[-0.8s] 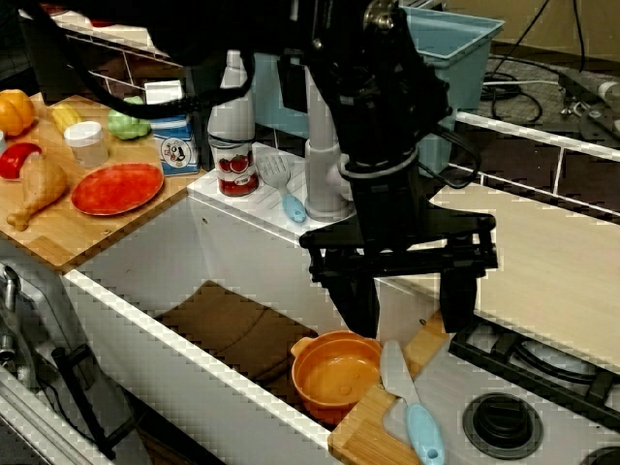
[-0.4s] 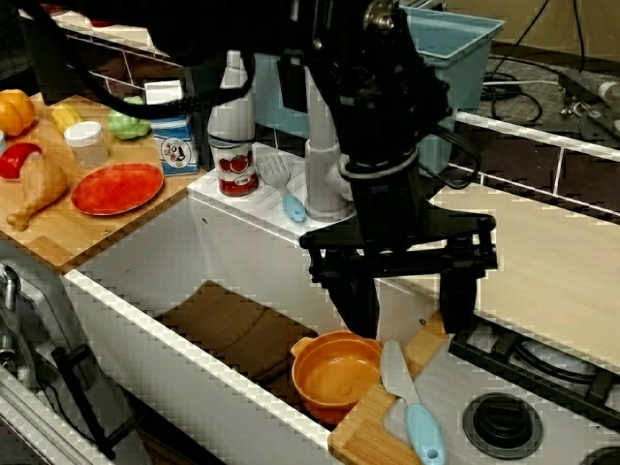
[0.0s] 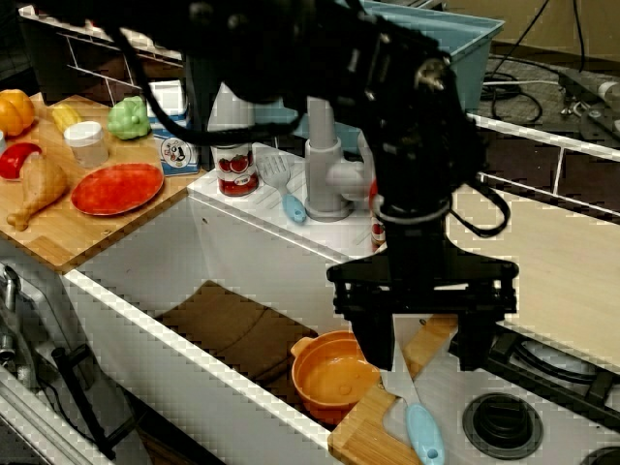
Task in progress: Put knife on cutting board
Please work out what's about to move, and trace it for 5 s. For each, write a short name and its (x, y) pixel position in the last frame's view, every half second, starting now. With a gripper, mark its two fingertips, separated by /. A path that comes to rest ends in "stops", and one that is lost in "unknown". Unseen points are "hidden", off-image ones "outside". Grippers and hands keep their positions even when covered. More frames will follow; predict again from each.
toy knife with blue handle: (411, 403) (411, 403) (411, 403) (411, 403) (411, 403) (411, 403) (411, 403) (416, 405) (418, 394) (410, 368) (402, 342)
black robot gripper: (384, 369)/(470, 369) (383, 375)/(467, 378) (383, 380)/(465, 385) (375, 390)/(457, 396) (375, 401)/(455, 406) (376, 406)/(455, 407) (380, 414)/(455, 409) (392, 407)/(448, 403) (406, 398)/(430, 397) (400, 372)/(423, 370) (393, 346)/(416, 343)

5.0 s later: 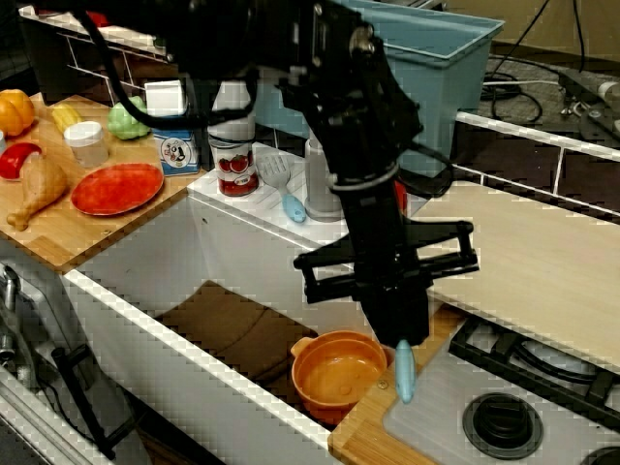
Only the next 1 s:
toy knife with blue handle: (402, 342) (467, 307) (532, 272)
black robot gripper: (393, 346)/(416, 343) (458, 312)/(479, 307) (522, 277)/(542, 272)

